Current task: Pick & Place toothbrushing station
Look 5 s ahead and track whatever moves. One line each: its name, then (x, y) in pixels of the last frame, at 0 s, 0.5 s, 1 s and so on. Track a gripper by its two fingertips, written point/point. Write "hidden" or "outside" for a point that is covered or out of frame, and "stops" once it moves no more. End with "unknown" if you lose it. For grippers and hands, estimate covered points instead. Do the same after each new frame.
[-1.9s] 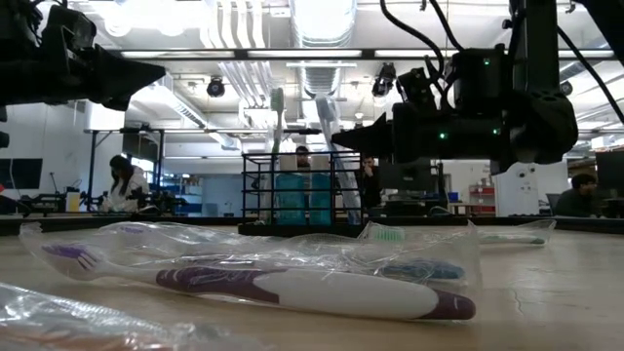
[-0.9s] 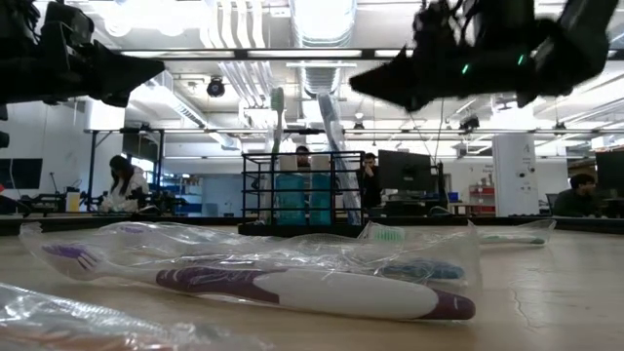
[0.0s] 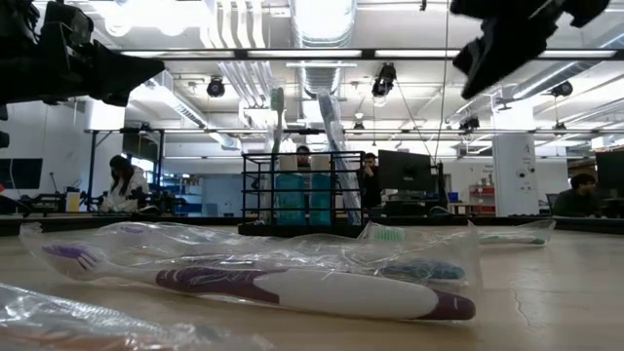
wrapped green and white toothbrush: (458, 237) (458, 237) (458, 237) (458, 237) (458, 237) (458, 237) (458, 237) (458, 237) (459, 238) (450, 213) (432, 169)
robot's left gripper: (160, 69)/(160, 69) (162, 74)/(161, 74) (160, 80)/(160, 80) (161, 104)/(161, 104) (160, 106)/(160, 106) (160, 107)/(160, 107) (161, 104)/(161, 104) stops
robot's right gripper: (466, 98)/(465, 98) (451, 99)/(447, 101) (482, 30)/(482, 30) (500, 54)/(500, 54) (498, 82)/(497, 83) (498, 84)/(498, 84) (485, 67)/(485, 68) (467, 125)/(456, 134) (485, 229)/(465, 228) (504, 263)/(481, 259) (470, 203)/(468, 203)

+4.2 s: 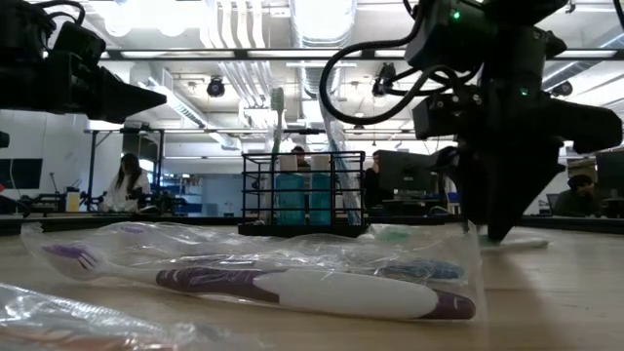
wrapped green and white toothbrush: (460, 239) (443, 195) (416, 141) (350, 44) (281, 5) (245, 2) (244, 2) (245, 2) (244, 2) (203, 3) (150, 10)
robot's left gripper: (161, 104)/(161, 104) (161, 104)/(161, 104) (162, 85)/(162, 85) (160, 49)/(151, 39) (166, 9)/outside outside outside outside outside outside outside
robot's right gripper: (494, 241)/(471, 240) (495, 263)/(482, 261) (423, 108)/(422, 109) outside outside outside outside outside outside outside outside

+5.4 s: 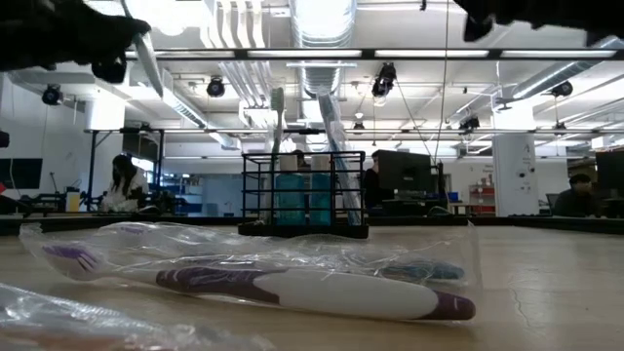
wrapped green and white toothbrush: (140, 39) (143, 70) (141, 42) (174, 29) (252, 35) (266, 75) (275, 113) (273, 141) (271, 151) stops
robot's left gripper: (146, 30)/(145, 29) (154, 71)/(153, 70) (156, 82)/(155, 80) outside (258, 25)/(257, 24) (279, 70)/(278, 69) (285, 110)/(284, 109) (285, 141)/(284, 141) (286, 139)/(282, 136) (284, 110)/(277, 102) (244, 41)/(235, 32)
robot's right gripper: outside (469, 23)/(468, 23) (466, 44)/(465, 44) stops

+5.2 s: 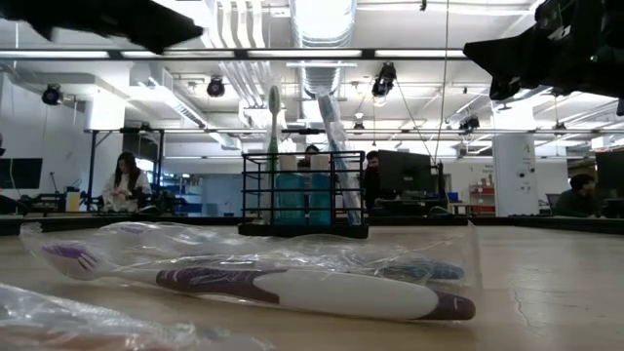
robot's left gripper: (196, 24)/(189, 18) (153, 31)/(153, 31) (160, 80)/(160, 80) (160, 94)/(160, 94) stops
robot's right gripper: (463, 48)/(462, 49) (463, 46)/(463, 46) (462, 49)/(461, 49) (462, 49)/(461, 49) (464, 39)/(463, 39) (426, 20)/(426, 21) outside (343, 41)/(336, 63) (389, 108)/(382, 134) (344, 216)/(346, 223) (364, 256)/(363, 252)

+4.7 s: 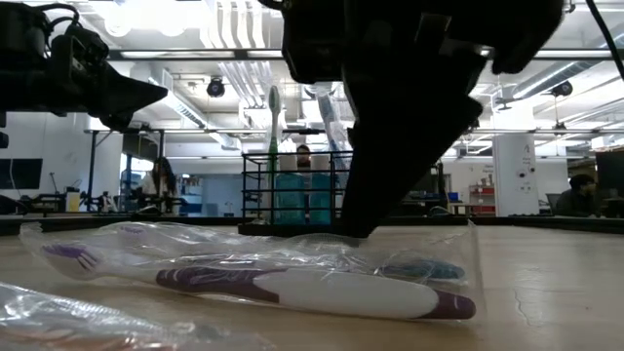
wrapped blue toothbrush: (346, 264) (347, 262) (343, 253) (366, 97) (401, 6) (451, 12) (484, 20) (489, 27) (488, 14) (433, 6) (372, 2)
robot's left gripper: (162, 97)/(162, 96) (162, 96)/(162, 96) (162, 96)/(162, 96) (162, 96)/(161, 95) (162, 92)/(162, 92) (162, 93)/(162, 92) (162, 91)/(162, 90) (162, 93)/(162, 93) (174, 35)/(173, 33) (248, 7)/outside outside
robot's right gripper: (344, 237)/(346, 238) (375, 266)/(372, 260) (390, 262)/(390, 261) (358, 100)/(358, 101) outside (462, 22)/(461, 24) (490, 45)/(489, 47) (493, 53)/(492, 54) (492, 43)/(491, 44) outside (363, 4)/(363, 5)

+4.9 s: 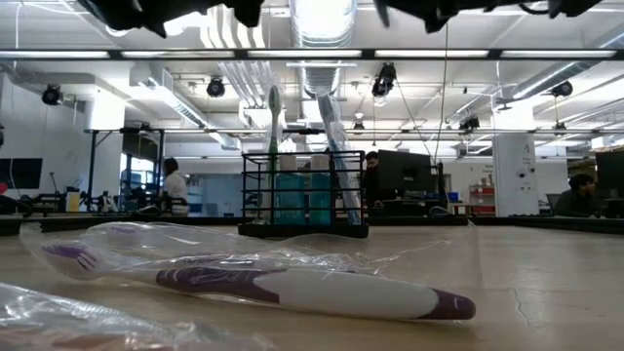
wrapped blue toothbrush: (379, 2) (342, 2) (337, 2) (334, 2) (330, 3) (324, 5) (312, 7) (268, 16) (244, 44) (251, 92) (255, 144)
robot's left gripper: outside outside outside outside outside outside outside outside outside (267, 55)/(266, 54) (272, 101)/(271, 101)
robot's right gripper: outside (338, 11)/(339, 12) (335, 18)/(336, 19) (332, 22)/(332, 22) (331, 24)/(332, 24) (327, 32)/(327, 32) (329, 18)/(333, 24) outside (443, 5)/(443, 6) (449, 23)/(448, 24) (445, 24)/(445, 24)

